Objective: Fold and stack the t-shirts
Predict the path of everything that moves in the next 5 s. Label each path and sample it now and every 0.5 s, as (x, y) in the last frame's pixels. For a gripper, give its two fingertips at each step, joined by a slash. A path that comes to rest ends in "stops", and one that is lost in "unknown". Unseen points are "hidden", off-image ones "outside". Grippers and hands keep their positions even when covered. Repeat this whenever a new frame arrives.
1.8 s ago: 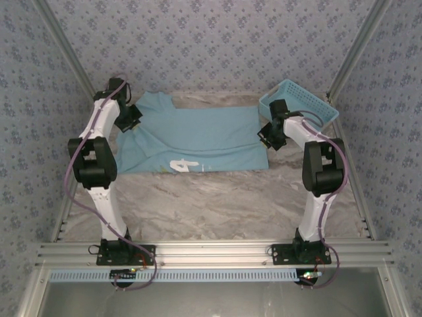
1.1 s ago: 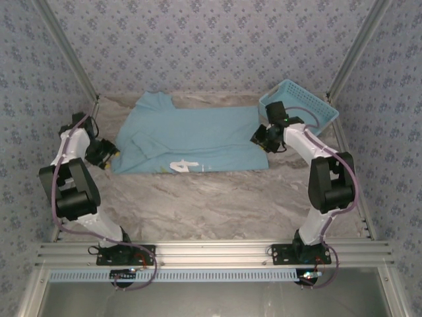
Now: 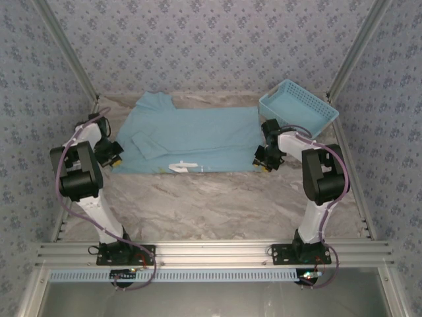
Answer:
light blue t-shirt: (189, 137) (190, 138) (191, 139) (193, 151) (193, 156) (193, 160) stops
robot's left gripper: (117, 164)/(117, 164) (112, 162)/(119, 158) (131, 166)/(133, 165) (128, 186)/(130, 184) (136, 187)/(141, 180) (151, 191)/(155, 185) (151, 183)/(151, 182) (157, 168)/(157, 168) (168, 152)/(168, 152) (140, 183)/(150, 170) (155, 174)/(156, 171)
robot's right gripper: (257, 166)/(263, 169) (260, 165)/(267, 168) (254, 160)/(260, 163) (259, 177)/(267, 180) (250, 173)/(262, 179) (240, 167)/(250, 173) (240, 166)/(250, 172) (240, 166)/(248, 171) (241, 166)/(249, 171) (241, 165)/(250, 170) (230, 159)/(237, 165)

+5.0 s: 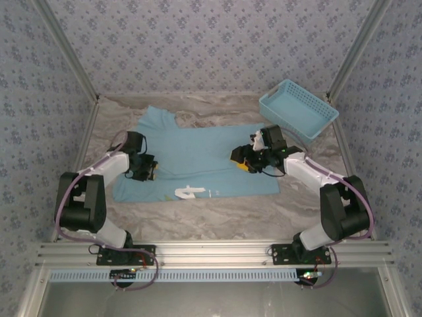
light blue t-shirt: (193, 160) (193, 160) (193, 160) (193, 160) (193, 166) (193, 175) (193, 182) stops
robot's left gripper: (154, 175)/(156, 170) (161, 154)/(161, 154) (177, 159)/(177, 159) (155, 153)/(163, 150) (148, 180)/(151, 178) (144, 195)/(147, 192) (142, 202)/(145, 198) (138, 138)/(144, 131) (139, 121)/(147, 115) (141, 123)/(149, 117) (147, 125)/(156, 119)
robot's right gripper: (230, 159)/(237, 165) (231, 157)/(238, 164) (233, 158)/(239, 164) (234, 159)/(240, 164) (254, 179)/(259, 183) (254, 195)/(262, 200) (255, 207)/(264, 212) (265, 158)/(276, 163) (265, 143)/(274, 146) (267, 145)/(271, 146) (267, 147)/(268, 147)

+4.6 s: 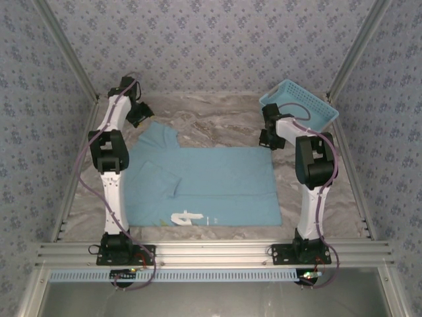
light blue t-shirt: (193, 183) (193, 183) (193, 183) (193, 183) (194, 185) (194, 192) (194, 197) (194, 199) stops
robot's left gripper: (142, 124)/(150, 118) (148, 123)/(157, 118) (150, 126)/(152, 125) (151, 124)/(151, 124) (143, 134)/(143, 134) (127, 159)/(127, 159) (116, 182)/(116, 182) (116, 196)/(116, 196) (116, 203)/(116, 203) (117, 207)/(117, 207) (114, 196)/(120, 191)
robot's right gripper: (269, 146)/(271, 146) (267, 147)/(268, 147) (267, 148)/(267, 148) (267, 146)/(268, 146) (267, 143)/(268, 143) (273, 158)/(273, 159) (277, 176)/(278, 176) (278, 183)/(279, 184) (279, 186)/(279, 186) (279, 192)/(279, 193) (278, 180)/(284, 183)

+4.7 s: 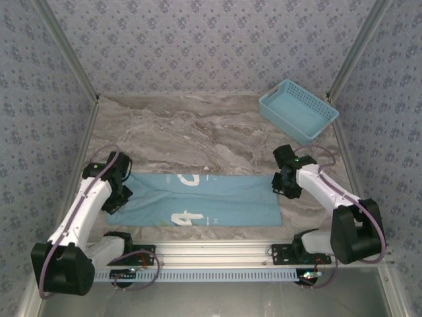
light blue t-shirt: (194, 200) (197, 200) (199, 201) (201, 201) (202, 200) (202, 199) (202, 199) (202, 199) (202, 199) (202, 178) (202, 172)
robot's left gripper: (114, 209)/(117, 206) (131, 182)/(134, 179) (138, 187)/(140, 186) (129, 184)/(130, 183) (136, 178)/(140, 175) (126, 176)/(132, 170) (125, 185)/(125, 185) (117, 189)/(123, 183) (148, 178)/(151, 176) (153, 163)/(156, 161) (154, 160)/(162, 156)
robot's right gripper: (279, 192)/(285, 194) (266, 178)/(270, 180) (271, 186)/(276, 190) (271, 178)/(277, 181) (256, 184)/(261, 186) (257, 181)/(261, 183) (257, 181)/(261, 182) (258, 178)/(262, 179) (250, 176)/(255, 177) (250, 158)/(254, 160) (238, 142)/(247, 144)

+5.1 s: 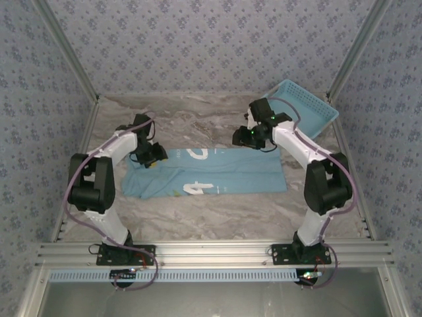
robot's left gripper: (156, 164)/(164, 160) (162, 170)/(167, 168) (167, 170)/(167, 170) (177, 184)/(177, 184) (175, 188)/(181, 184) (139, 177)/(142, 174) (137, 175)/(141, 172) (138, 173)/(140, 172) (138, 170)/(138, 170) (136, 169)/(136, 169) (136, 155)/(136, 155)
robot's right gripper: (235, 143)/(245, 145) (229, 151)/(238, 154) (230, 154)/(239, 156) (232, 156)/(241, 159) (233, 156)/(242, 159) (232, 155)/(240, 158) (231, 155)/(240, 158) (231, 155)/(240, 158) (231, 155)/(240, 158) (231, 155)/(239, 158) (232, 160)/(240, 162)

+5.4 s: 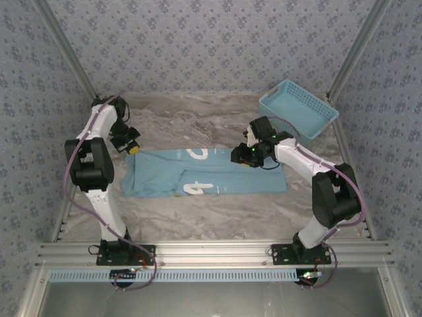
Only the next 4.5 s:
light blue t-shirt: (202, 172) (202, 172) (203, 173) (205, 170) (207, 162) (208, 159) (212, 159) (219, 158) stops
robot's left gripper: (135, 153)/(135, 153) (124, 157)/(132, 154) (153, 178)/(158, 174) (153, 170)/(157, 166) (171, 117)/(175, 112) (167, 133)/(170, 129) (165, 135)/(167, 131) (195, 122)/(197, 119) (178, 141)/(186, 135) (182, 213)/(192, 208)
robot's right gripper: (232, 160)/(241, 163) (248, 158)/(256, 161) (260, 157)/(270, 161) (260, 170)/(275, 177) (226, 192)/(241, 200) (226, 153)/(233, 154) (226, 155)/(232, 157) (233, 167)/(239, 171) (241, 161)/(251, 168) (243, 209)/(254, 215)

